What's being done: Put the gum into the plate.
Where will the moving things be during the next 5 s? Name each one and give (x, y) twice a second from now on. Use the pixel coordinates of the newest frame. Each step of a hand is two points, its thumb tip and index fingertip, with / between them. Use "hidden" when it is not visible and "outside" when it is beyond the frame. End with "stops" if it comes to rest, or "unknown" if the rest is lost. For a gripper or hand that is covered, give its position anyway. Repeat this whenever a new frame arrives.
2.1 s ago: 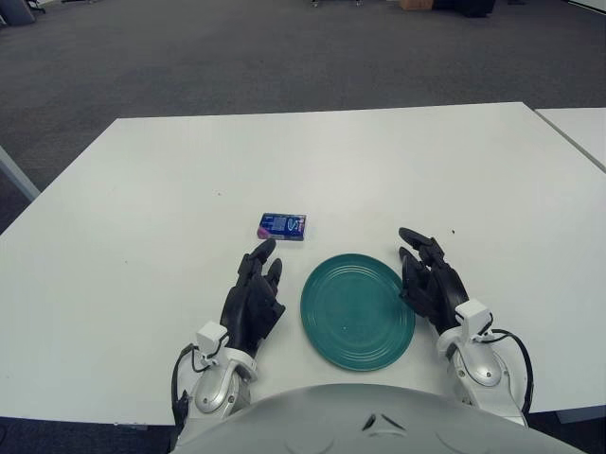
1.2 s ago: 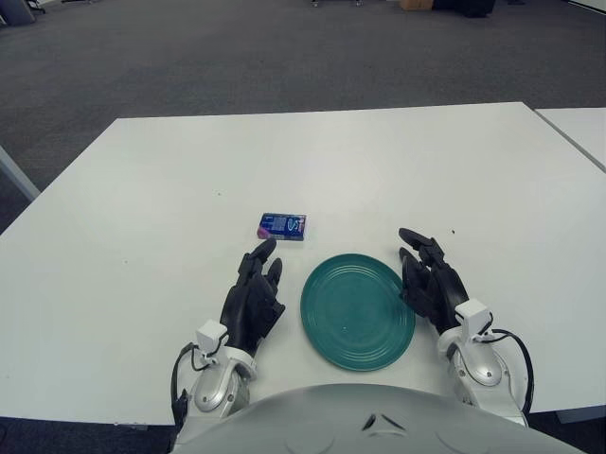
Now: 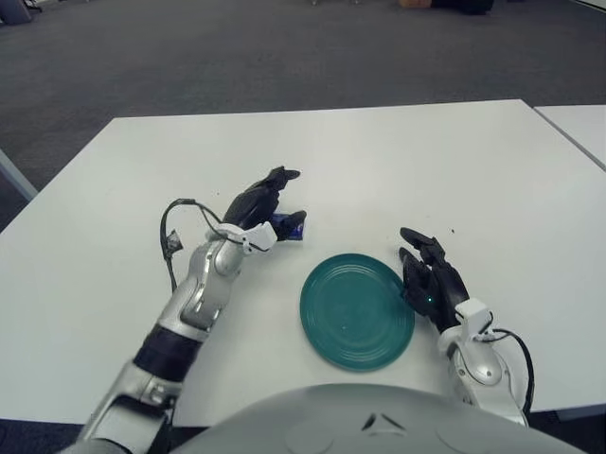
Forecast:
blue gum pack: (282, 227) (282, 227) (282, 226) (282, 223) (282, 220) (281, 217) (280, 212) (278, 206) (284, 199) (303, 210) (320, 245)
left robot hand: (304, 214)/(298, 173) (302, 232)/(306, 195) (301, 246)/(311, 213) (299, 241)/(311, 211) (296, 236)/(311, 210) (292, 233)/(311, 209) (292, 226)/(310, 206) (293, 219)/(310, 202) (304, 212)/(322, 197) (325, 224)/(344, 213) (337, 263)/(360, 254)

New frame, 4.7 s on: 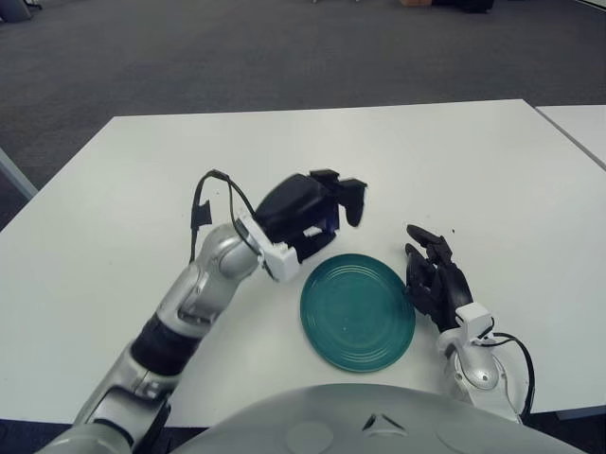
blue gum pack: (313, 219) (324, 262) (334, 306) (334, 313) (334, 311) stops
green plate: (358, 312) (358, 312) (358, 312) (346, 314) stops
left robot hand: (333, 235)/(354, 225) (340, 281)/(364, 273) (346, 328)/(375, 321) (349, 339)/(373, 324) (357, 352)/(392, 298) (355, 361)/(397, 280) (361, 318)/(374, 240) (325, 296)/(330, 230) (279, 281)/(283, 229) (252, 273)/(255, 229) (253, 274)/(257, 229)

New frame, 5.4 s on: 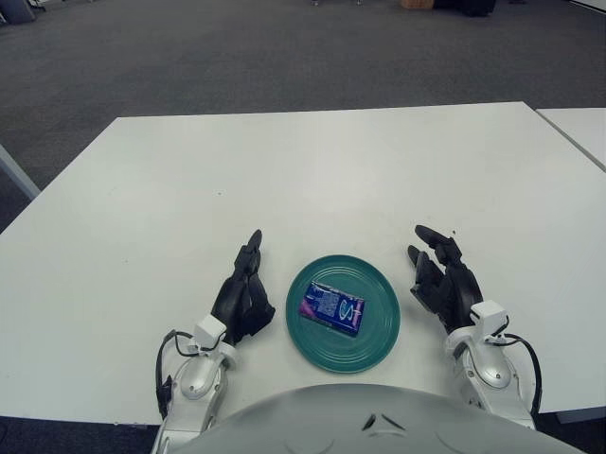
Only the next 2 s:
left robot hand: (255, 274)/(259, 231) (255, 264)/(254, 230) (256, 252)/(251, 230) (258, 252)/(251, 231) (262, 252)/(253, 231)

